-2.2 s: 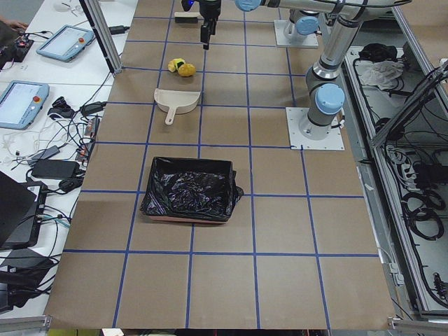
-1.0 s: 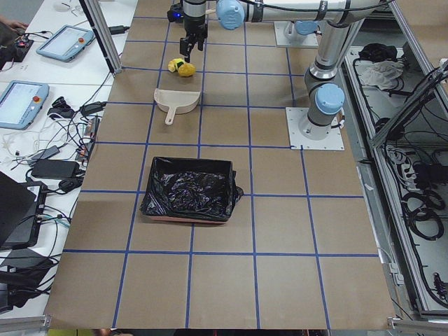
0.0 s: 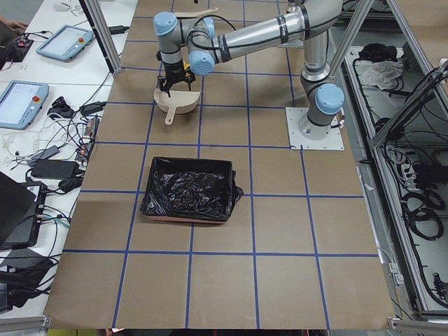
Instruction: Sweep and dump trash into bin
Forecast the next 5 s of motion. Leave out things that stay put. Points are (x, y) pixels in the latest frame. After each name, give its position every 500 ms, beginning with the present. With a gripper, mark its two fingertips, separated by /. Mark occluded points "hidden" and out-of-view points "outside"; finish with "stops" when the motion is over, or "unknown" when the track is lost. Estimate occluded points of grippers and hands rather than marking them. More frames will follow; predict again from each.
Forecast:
hand brush with black bristles: (192, 16) (192, 16) (192, 16) (191, 16) (189, 13) (187, 11) (183, 20) (182, 28) (184, 37) (187, 47) (187, 51)
robot's left gripper: (171, 96)/(189, 90) (161, 100)/(178, 99) (159, 105)/(177, 106) (162, 109)/(180, 109) (165, 113)/(182, 112) (167, 113)/(183, 113) (171, 115)/(179, 115) (174, 116)/(176, 116) stops
robot's right gripper: (196, 5)/outside (204, 17)/(205, 8) (209, 17)/(209, 9) (212, 17)/(212, 11) (212, 15)/(212, 12) (209, 12)/(209, 10) (205, 23)/(205, 20) (204, 34)/(205, 30) (206, 43)/(207, 40) (209, 52)/(210, 48) (210, 58)/(211, 54)

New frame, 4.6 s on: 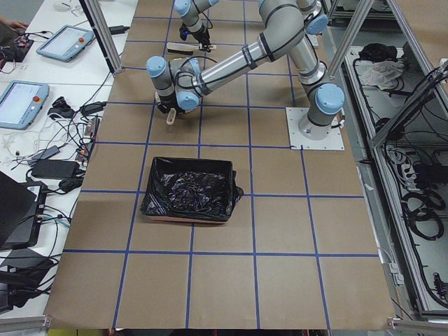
hand brush with black bristles: (187, 48) (188, 51) (188, 55) (189, 58) (190, 61) (191, 64) (191, 66) hidden hidden hidden hidden
robot's right gripper: (210, 53)/(210, 49) (210, 58)/(211, 55) (210, 60)/(211, 57) (211, 62)/(212, 58) (212, 66)/(213, 62) (213, 70)/(214, 66) (214, 72)/(215, 69) (213, 76)/(214, 72) (211, 80)/(212, 76) (211, 86)/(212, 83) (212, 93)/(214, 90)

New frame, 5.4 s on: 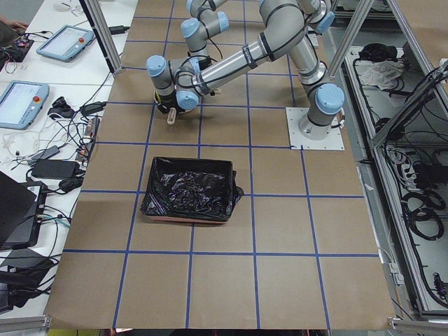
beige dustpan: (176, 102) (176, 102) (176, 102) (176, 102) (175, 101) (173, 98) (170, 91) (182, 108) (195, 129) (208, 149) (218, 170)
hand brush with black bristles: (193, 89) (194, 92) (194, 80) (194, 63) (194, 39) (194, 18) (196, 5) (194, 6) (192, 9) (190, 12) (191, 15)
yellow sponge piece: hidden hidden hidden hidden hidden (157, 96) (154, 88) (164, 106) (177, 127) (189, 147) (198, 166)
orange oval food: hidden hidden hidden hidden hidden hidden (173, 88) (186, 107) (201, 127) (215, 148) (225, 168)
robot's left gripper: (175, 116)/(177, 116) (176, 116)/(177, 116) (176, 116)/(177, 116) (175, 116)/(177, 116) (175, 114)/(177, 114) (173, 114)/(175, 114) (172, 106)/(174, 106) (176, 118)/(178, 118) (189, 146)/(191, 146) (210, 169)/(212, 169) (220, 190)/(222, 190)
robot's right gripper: (213, 96)/(215, 93) (215, 100)/(217, 97) (215, 95)/(217, 92) (216, 75)/(217, 72) (217, 47)/(218, 44) (219, 20)/(219, 17) (220, 6)/(221, 4) (222, 3)/(223, 1) (213, 7)/(213, 4) (211, 12)/(211, 10) (212, 15)/(212, 12)

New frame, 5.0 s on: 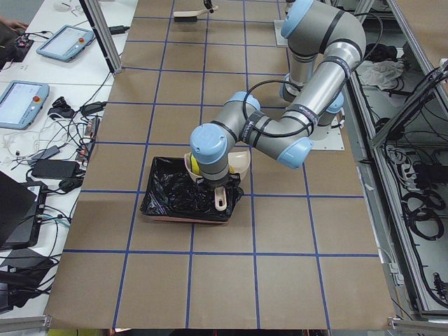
beige dustpan: (218, 170) (216, 181) (214, 189) (214, 191) (215, 192) (218, 191) (221, 190) (220, 189) (217, 182) (207, 157) (195, 122)
yellow sponge piece: (198, 166) (196, 177) (194, 186) (194, 188) (194, 189) hidden hidden hidden hidden (195, 174) (195, 174)
orange oval food: (225, 168) (224, 176) (222, 181) (218, 178) (216, 177) (218, 178) (220, 178) (220, 180) hidden (220, 180) (220, 180)
robot's left gripper: (220, 190)/(222, 189) (219, 201)/(221, 201) (215, 210)/(217, 210) (214, 212)/(217, 212) (213, 209)/(216, 209) (215, 208)/(218, 207) (219, 208)/(222, 207) (218, 204)/(220, 203) (215, 197)/(217, 197) (205, 174)/(207, 174) (189, 135)/(192, 135)
robot's right gripper: (212, 15)/(212, 12) (214, 14)/(214, 12) (213, 13)/(213, 11) (213, 13)/(213, 11) (214, 14)/(214, 11) (214, 14)/(214, 12) (214, 15)/(214, 12) (214, 15)/(214, 12) (212, 15)/(212, 9) outside outside

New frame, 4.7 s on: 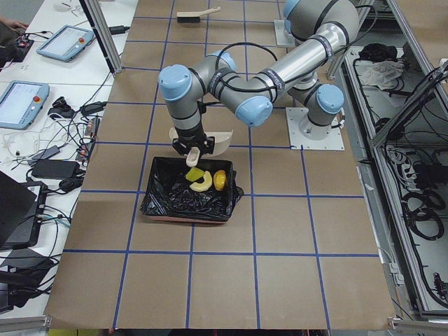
beige dustpan: (200, 143) (191, 107) (185, 101) (181, 99) (176, 97) (175, 98) stops
robot's left gripper: (197, 158)/(200, 158) (186, 120)/(188, 120) (183, 97)/(185, 97) (179, 100)/(181, 100) (174, 109)/(176, 109) (172, 114)/(174, 113) (171, 113)/(173, 113) (172, 114)/(173, 114) (171, 113)/(176, 113) (165, 103)/(183, 102) (172, 86)/(190, 81)

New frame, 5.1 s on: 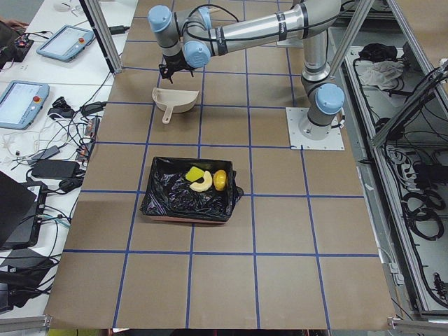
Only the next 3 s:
robot's left gripper: (173, 82)/(192, 76) (184, 62)/(202, 53) (197, 49)/(209, 37) (199, 53)/(206, 39) (192, 63)/(197, 50) (192, 58)/(197, 45) (195, 56)/(200, 43)

